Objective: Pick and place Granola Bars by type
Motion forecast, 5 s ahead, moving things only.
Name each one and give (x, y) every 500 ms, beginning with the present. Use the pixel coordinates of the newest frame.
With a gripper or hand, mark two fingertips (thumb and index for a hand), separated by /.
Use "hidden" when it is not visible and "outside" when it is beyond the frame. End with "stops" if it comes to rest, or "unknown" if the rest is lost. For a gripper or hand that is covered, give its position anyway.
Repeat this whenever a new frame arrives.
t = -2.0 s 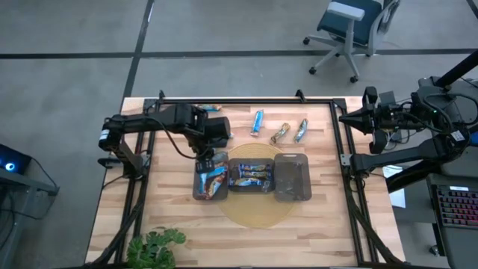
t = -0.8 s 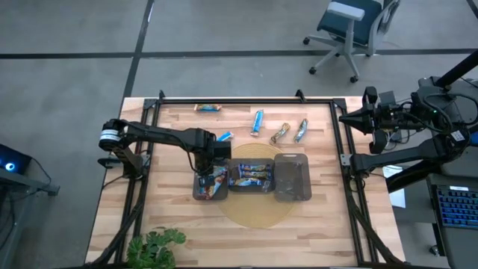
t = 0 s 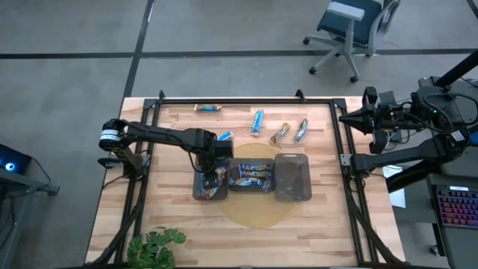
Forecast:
robot's left gripper: (211, 177)/(212, 181) (216, 176)/(217, 179) (224, 159)/(224, 160) (221, 135)/(221, 135) (215, 111)/(215, 111) (216, 114)/(216, 114) (211, 106)/(211, 106) (209, 104)/(209, 104) (207, 106)/(207, 106) stops
robot's right gripper: (338, 119)/(338, 119) (338, 119)/(338, 119) (338, 119)/(338, 119) (338, 119)/(338, 119) (338, 119)/(338, 119) (338, 119)/(338, 119) (338, 119)/(338, 119) (338, 119)/(338, 119) (338, 116)/(338, 116) (339, 96)/(339, 96) (335, 90)/(335, 90)

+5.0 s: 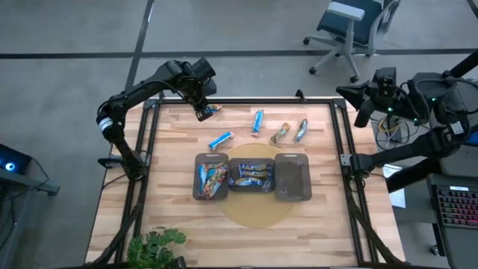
robot's left gripper: (204, 107)/(204, 107) (204, 108)/(204, 108) (204, 108)/(204, 108) (204, 108)/(204, 108) (206, 107)/(206, 107) (209, 100)/(209, 100) (196, 118)/(196, 118) stops
robot's right gripper: (335, 90)/(335, 90) (323, 87)/(323, 87) (312, 92)/(312, 92) (310, 107)/(314, 106) (301, 116)/(311, 115) (304, 120)/(314, 119) (301, 122)/(310, 122) (297, 128)/(306, 128) (297, 133)/(305, 132) (300, 132)/(302, 132) (300, 124)/(301, 124)

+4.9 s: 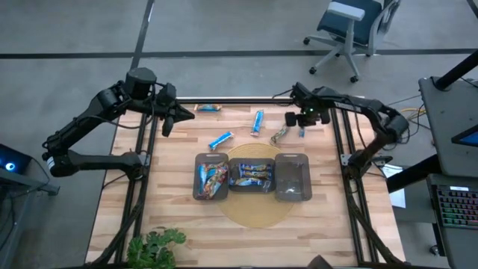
blue granola bar: (303, 125) (307, 116) (311, 116) (310, 120) (305, 133) (304, 144) (299, 151) (295, 157) (293, 162) (291, 165) (290, 167)
robot's right gripper: (300, 126)/(301, 126) (303, 116)/(304, 116) (312, 115)/(313, 115) (306, 120)/(307, 120) (301, 134)/(301, 134) (301, 147)/(301, 146) (299, 156)/(300, 155) (294, 161)/(294, 160) (294, 166)/(295, 165) (291, 170)/(292, 170) (291, 171)/(291, 171)

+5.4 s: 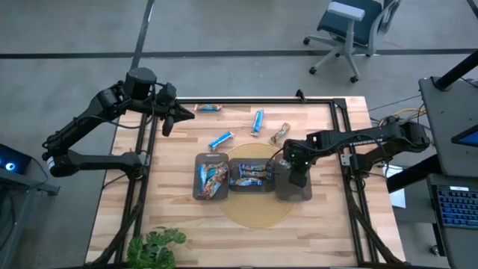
blue granola bar: (290, 167) (289, 176) stops
robot's left gripper: (194, 116)/(194, 116) (194, 116)/(194, 116) (194, 116)/(194, 116) (193, 110)/(193, 110) (195, 102)/(196, 104) (193, 97)/(194, 100) (195, 96)/(196, 99) (201, 91)/(202, 96) (200, 93)/(203, 103) (210, 96)/(212, 105) (211, 99)/(212, 107)
robot's right gripper: (292, 172)/(292, 170) (292, 175)/(294, 170) (292, 174)/(293, 171) (285, 169)/(285, 169) (272, 148)/(272, 148) (295, 126)/(295, 126) (325, 118)/(325, 118) (328, 119)/(328, 119) (328, 119)/(328, 119) (325, 123)/(325, 123) (327, 123)/(327, 123)

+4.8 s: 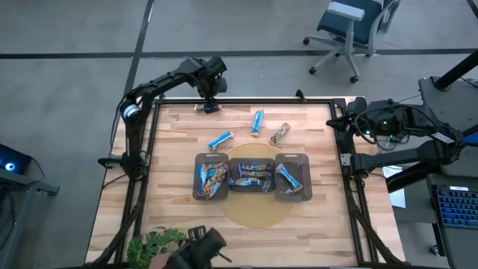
blue granola bar: (208, 108) (208, 108) (208, 108) (208, 108) (208, 108) (208, 108) (205, 109) (213, 96) (225, 86) (228, 87) (229, 99)
hand on the left: (191, 267)/(184, 246) (199, 259)/(190, 235) (201, 257)/(192, 232) (200, 257)/(192, 233) (199, 256)/(191, 234) (198, 256)/(191, 235) (196, 255)/(190, 234) (203, 253)/(191, 229) (203, 265)/(194, 244) outside outside
robot's left gripper: (211, 97)/(214, 106) (212, 100)/(215, 108) (214, 102)/(216, 110) (211, 106)/(213, 113) (210, 107)/(212, 113) (210, 109)/(211, 110) (208, 108)/(209, 109) (217, 94)/(217, 95) (229, 83)/(229, 84) (233, 82)/(233, 84) (235, 94)/(235, 95)

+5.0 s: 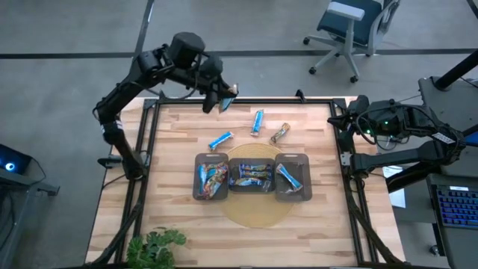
blue granola bar: (229, 99) (238, 128) (258, 137) (275, 140) (284, 144) (292, 155) (290, 170) (289, 176) (289, 179) (291, 180) (292, 181)
robot's left gripper: (235, 94)/(235, 95) (243, 125)/(243, 127) (264, 134)/(264, 135) (280, 136)/(280, 137) (291, 137)/(291, 138) (299, 151)/(299, 152) (298, 168)/(299, 168) (296, 174)/(296, 175) (294, 174)/(294, 178) (293, 175)/(294, 179) (291, 177)/(292, 181)

